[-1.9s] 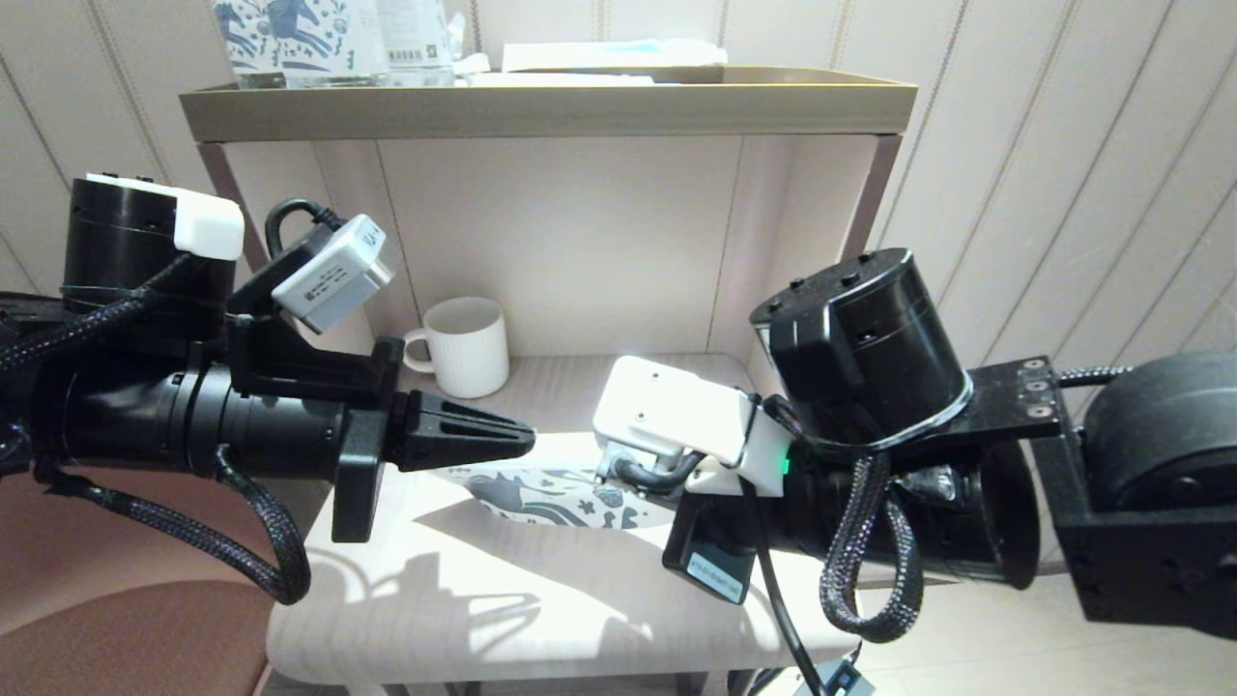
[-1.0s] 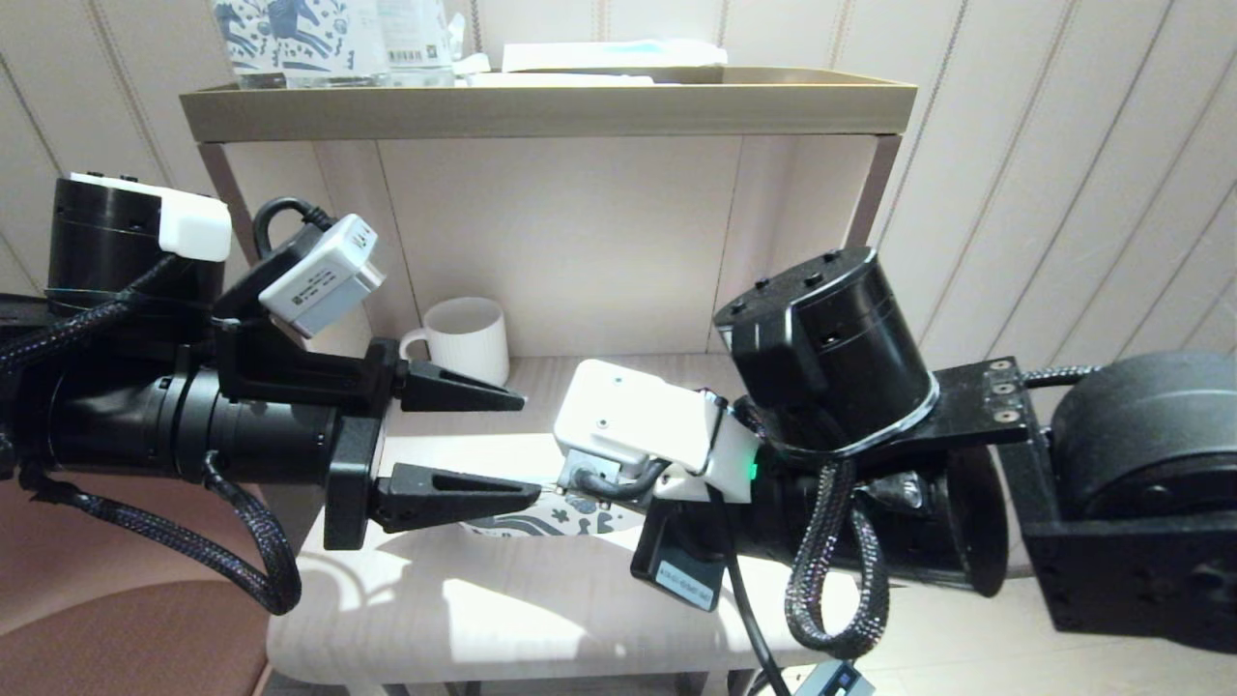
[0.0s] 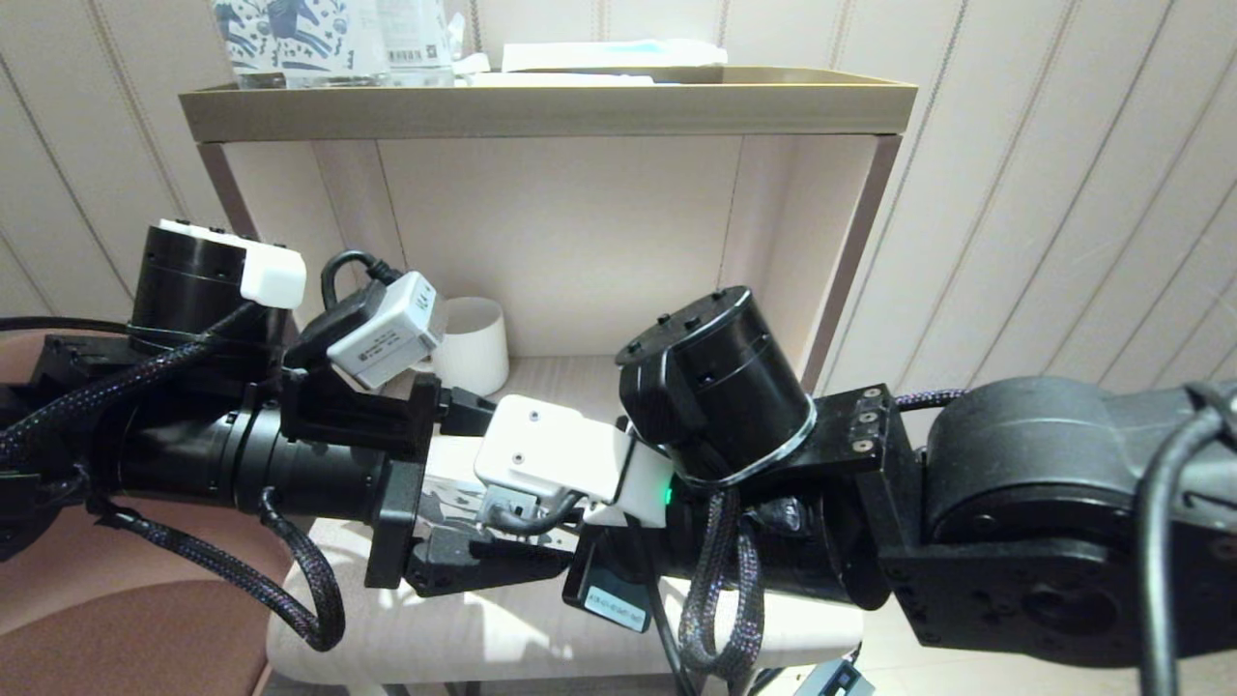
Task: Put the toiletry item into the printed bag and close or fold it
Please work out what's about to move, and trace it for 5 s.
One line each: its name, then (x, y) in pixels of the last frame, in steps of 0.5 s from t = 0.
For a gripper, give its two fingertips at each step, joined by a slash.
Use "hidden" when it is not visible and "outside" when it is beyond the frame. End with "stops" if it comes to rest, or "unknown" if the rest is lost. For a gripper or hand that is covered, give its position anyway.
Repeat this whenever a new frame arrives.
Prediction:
robot's left gripper: (554, 431)/(575, 562) (560, 439)/(579, 576) (561, 422)/(586, 552) (551, 375)/(594, 496) (546, 385)/(585, 514) (521, 404)/(551, 551) (523, 390)/(556, 530) (531, 399)/(564, 537) (542, 409)/(575, 549) (548, 433)/(567, 514) (558, 485)/(558, 488)

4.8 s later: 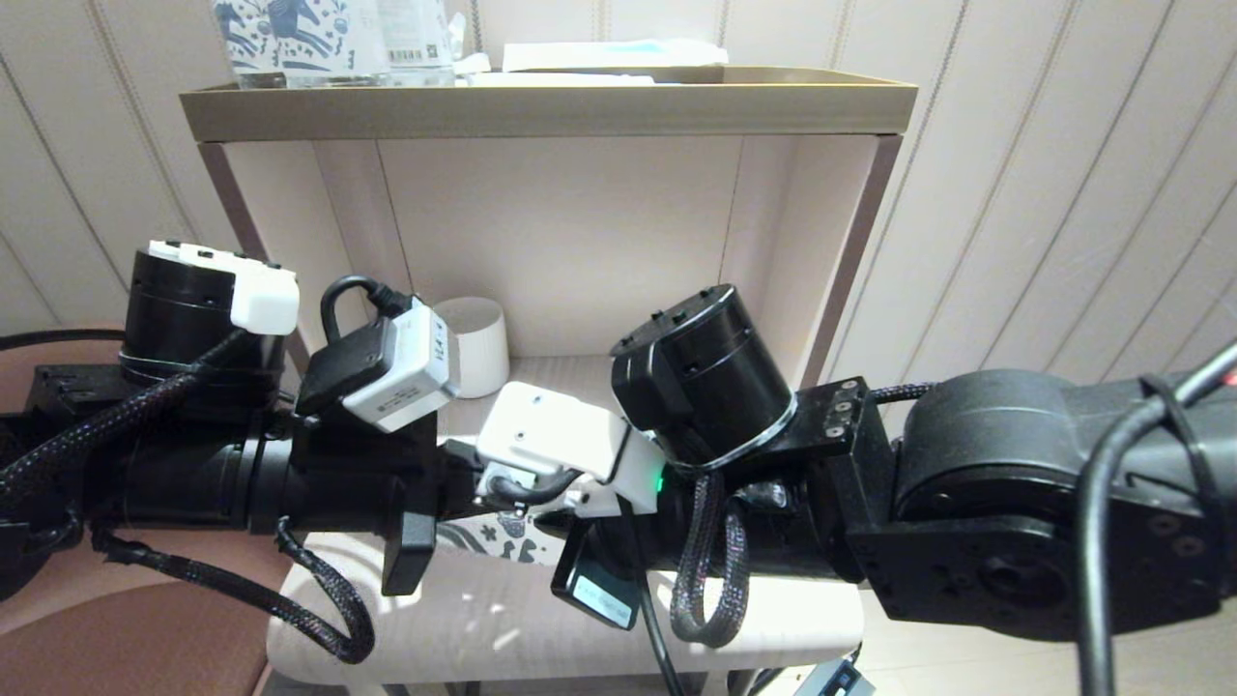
robot's left gripper: (556, 480)/(557, 485) (558, 486)/(559, 489) (557, 465)/(566, 508) (553, 437)/(575, 540) (555, 431)/(583, 554) (557, 428)/(587, 555) (569, 469)/(578, 510) (573, 488)/(573, 491) (572, 475)/(573, 479) (557, 440)/(558, 442) (554, 437)/(554, 440)

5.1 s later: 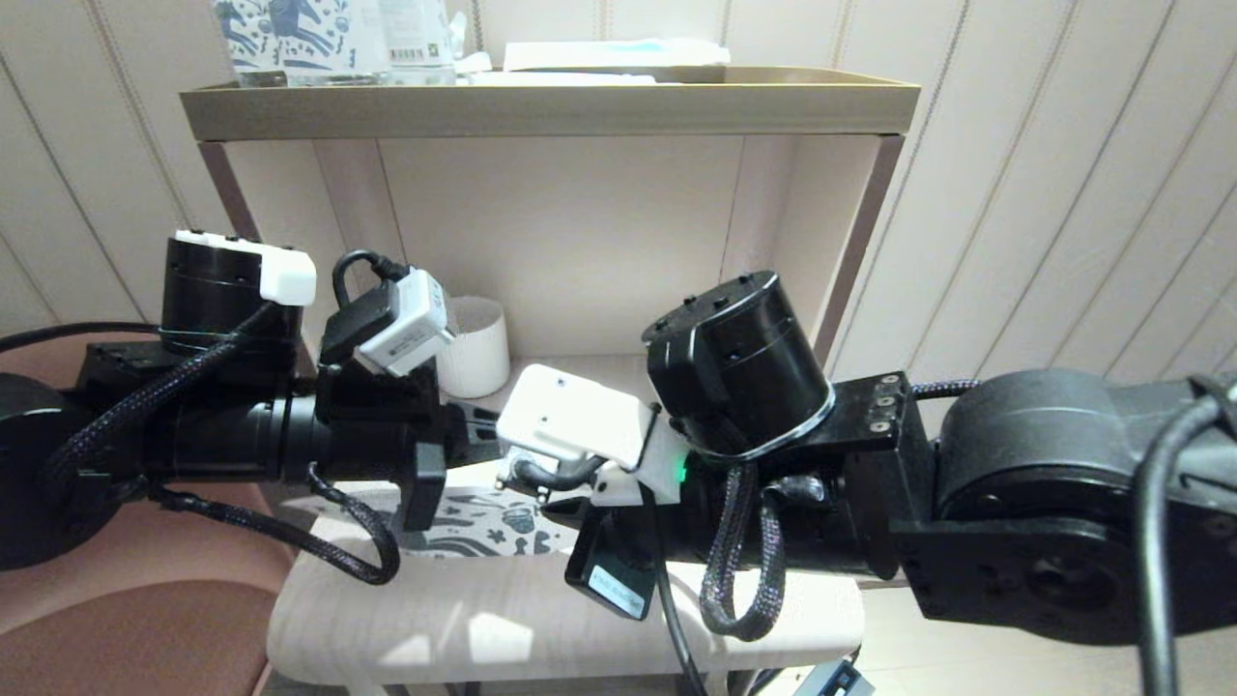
robot's left gripper: (553, 435)/(554, 438) (530, 403)/(531, 406) (518, 400)/(522, 412) (507, 372)/(521, 459) (522, 383)/(537, 491) (523, 374)/(537, 496) (521, 370)/(535, 502) (550, 385)/(570, 516) (555, 385)/(575, 518) (558, 407)/(570, 487) (570, 449)/(570, 454)

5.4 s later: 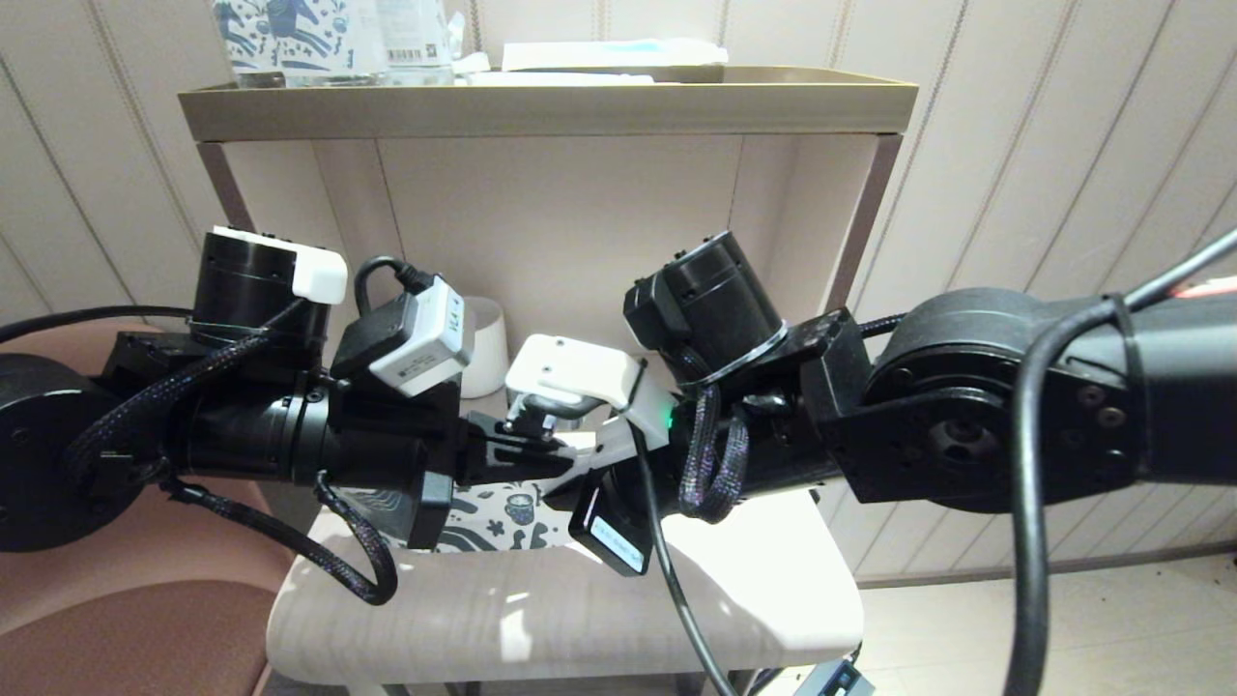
white and blue printed zip bag: (485, 499) (500, 494) (513, 489) (521, 484) (526, 480) (532, 475) (539, 472) (547, 470) (555, 468) (552, 473) (545, 461)
robot's left gripper: (574, 455)/(575, 461) (578, 453)/(579, 459) (577, 450)/(578, 454) (571, 442)/(572, 445) (571, 444)/(572, 447) (567, 436)/(567, 438) (543, 403)/(544, 405) (523, 380)/(524, 382) (393, 383)/(403, 408) (335, 383)/(348, 465) (319, 387)/(330, 487)
robot's right gripper: (544, 501)/(545, 496) (566, 496)/(568, 492) (583, 488)/(584, 484) (603, 479)/(605, 475) (614, 475)/(616, 471) (612, 470)/(613, 466) (616, 472)/(618, 468) (616, 461)/(617, 457) (645, 454)/(647, 449) (673, 446)/(675, 441) (671, 422)/(673, 417)

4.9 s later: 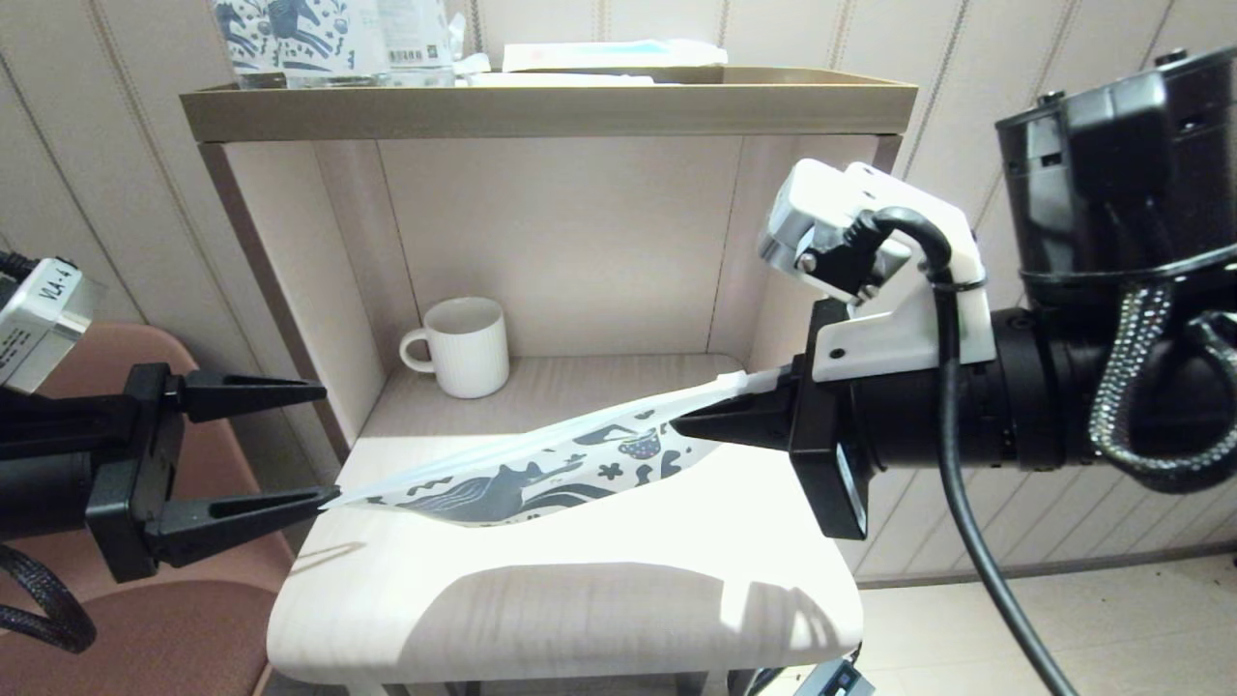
white and blue printed zip bag: (545, 462) (543, 455) (530, 450) (514, 445) (509, 443) (513, 443) (517, 445) (520, 447) (526, 450) (535, 452) (543, 454)
robot's left gripper: (324, 387)/(336, 487) (309, 389)/(314, 485) (351, 425)/(337, 548) (419, 426)/(387, 580) (444, 436)/(411, 593) (451, 442)/(427, 587) (451, 443)/(436, 557) (446, 484)/(445, 488) (446, 485)/(445, 489) (454, 488)/(454, 492) (454, 490)/(454, 494)
robot's right gripper: (670, 424)/(672, 419) (676, 419)/(678, 414) (661, 414)/(663, 410) (628, 402)/(631, 398) (625, 402)/(627, 398) (630, 393)/(632, 389) (629, 395)/(632, 391) (630, 392)/(633, 388) (633, 418)/(635, 414) (635, 428)/(637, 423) (625, 464)/(653, 404)

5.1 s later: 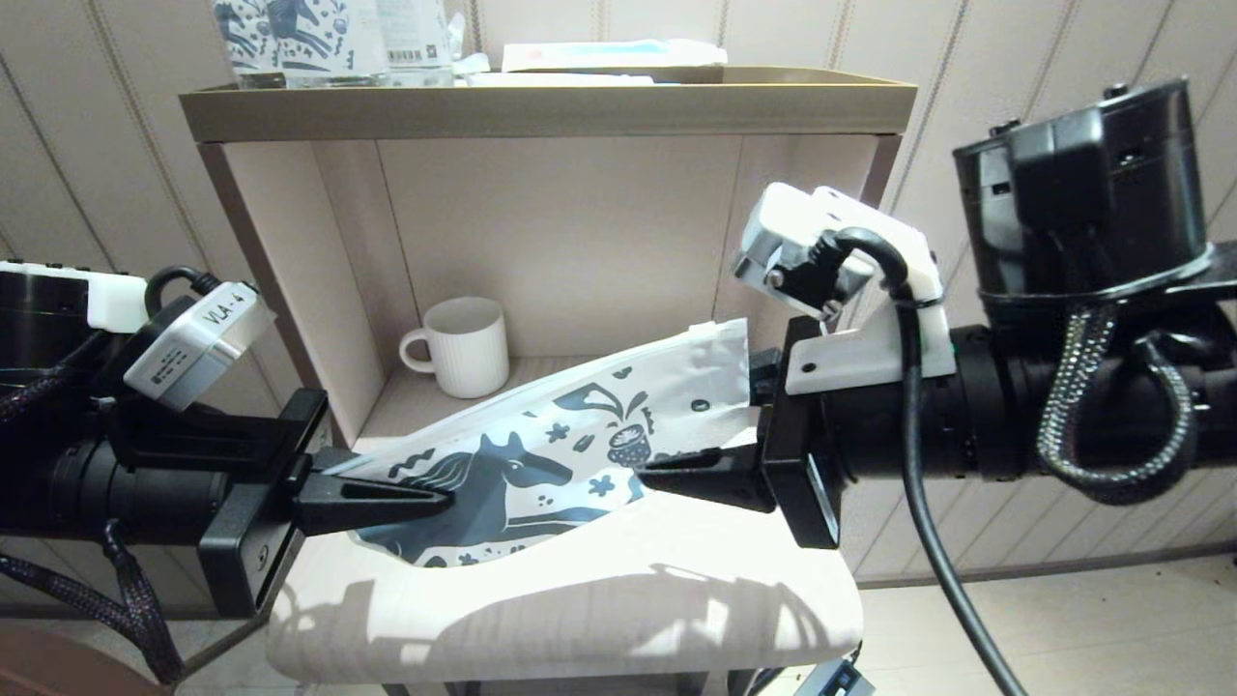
white and blue printed zip bag: (545, 454) (546, 456) (559, 475) (582, 528) stops
robot's left gripper: (454, 490)/(454, 494) (453, 493)/(452, 497) (454, 505)/(453, 509) (471, 554)/(469, 559) (470, 553)/(469, 559) (471, 554)/(469, 559) (470, 554)/(469, 559) (468, 556)/(467, 561) (472, 560)/(470, 565) (482, 529)/(461, 597) (463, 451)/(424, 580)
robot's right gripper: (632, 477)/(667, 400) (654, 525)/(697, 406) (760, 597)/(762, 437) (718, 597)/(719, 435) (712, 629)/(707, 461) (704, 626)/(697, 460) (699, 617)/(690, 474) (692, 539)/(691, 530) stops

